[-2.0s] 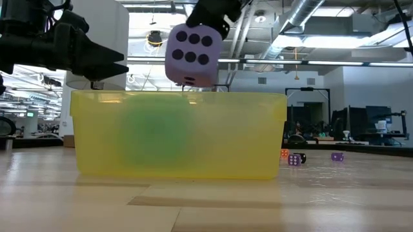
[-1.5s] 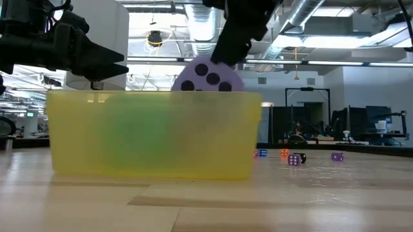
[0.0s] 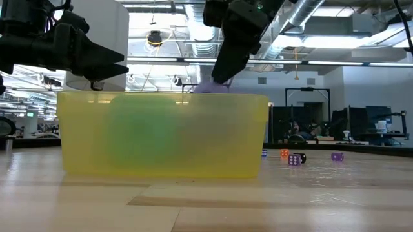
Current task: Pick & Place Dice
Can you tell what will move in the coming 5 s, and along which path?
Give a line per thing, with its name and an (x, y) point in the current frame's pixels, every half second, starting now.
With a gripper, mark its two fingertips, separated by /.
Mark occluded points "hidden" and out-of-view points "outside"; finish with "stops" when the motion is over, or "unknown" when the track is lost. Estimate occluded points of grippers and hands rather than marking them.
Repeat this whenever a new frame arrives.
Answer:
large purple foam die: (209, 119) (205, 133) stops
robot's left gripper: (129, 69)/(124, 59) (129, 69)/(124, 59) (129, 69)/(124, 58) (129, 69)/(124, 58) (129, 69)/(124, 58) (129, 69)/(124, 58) (129, 65)/(125, 53) (129, 65)/(125, 52) (129, 50)/(125, 35) (129, 48)/(124, 31) (129, 48)/(124, 31)
robot's right gripper: (214, 77)/(214, 87) (213, 76)/(212, 85) (219, 81)/(217, 86) (223, 87)/(222, 88) (222, 89)/(221, 89) (243, 54)/(243, 54) (264, 59)/(264, 60) (274, 77)/(274, 77) (277, 82)/(277, 82) stops

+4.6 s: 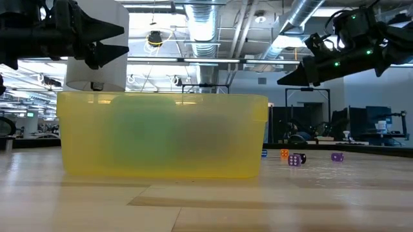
robot's left gripper: (129, 48)/(124, 31) (129, 47)/(124, 31) (129, 47)/(124, 30) (128, 48)/(126, 33) (129, 49)/(128, 43) (133, 51)/(133, 48) (161, 57)/(161, 57) (181, 68)/(181, 68) (193, 70)/(193, 70) (194, 62)/(194, 62) (204, 67)/(204, 67)

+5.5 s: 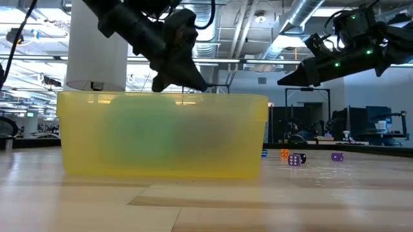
robot's left gripper: (206, 87)/(206, 87) (203, 91)/(203, 91) (205, 106)/(205, 106) (203, 108)/(203, 108) (204, 72)/(204, 72) (201, 41)/(201, 41) (190, 67)/(190, 67) (189, 72)/(194, 71) (186, 73)/(198, 70) (185, 73)/(199, 70) (180, 87)/(194, 81)

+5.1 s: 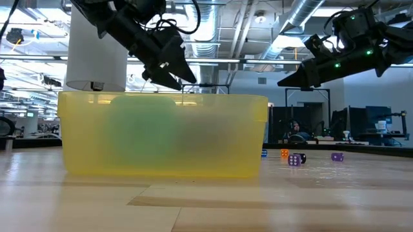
robot's left gripper: (182, 88)/(194, 82) (188, 103)/(200, 102) (187, 109)/(198, 109) (186, 118)/(195, 119) (187, 111)/(197, 110) (185, 114)/(193, 113) (184, 116)/(192, 114) (183, 118)/(192, 116) (186, 114)/(195, 113) (189, 113)/(195, 112) (186, 117)/(191, 114)

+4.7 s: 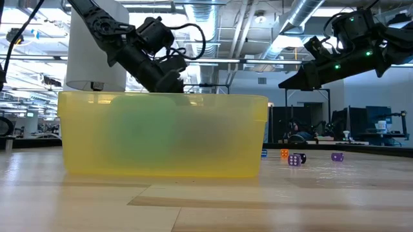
robot's left gripper: (188, 114)/(194, 113) (185, 118)/(190, 114) (185, 118)/(190, 114) (184, 119)/(189, 118) (181, 121)/(187, 119) (180, 122)/(187, 119) (178, 122)/(186, 122) (186, 115)/(194, 111) (184, 114)/(193, 111) (182, 123)/(192, 121) (182, 124)/(191, 123)

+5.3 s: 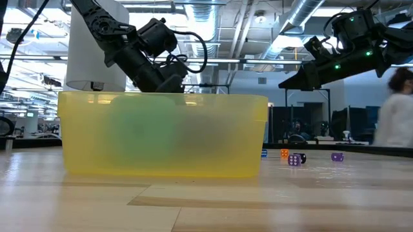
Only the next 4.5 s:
large pink foam die: hidden hidden (202, 62) (205, 53) (209, 39) (215, 30) (230, 42) (212, 65) (213, 63) (210, 94)
robot's left gripper: (183, 124)/(192, 122) (188, 119)/(197, 117) (199, 86)/(207, 81) (193, 35)/(200, 22) (193, 23)/(200, 4) (206, 23)/outside (219, 40)/(231, 6) (204, 65)/(215, 38) (205, 63)/(214, 38) (203, 85)/(213, 68)

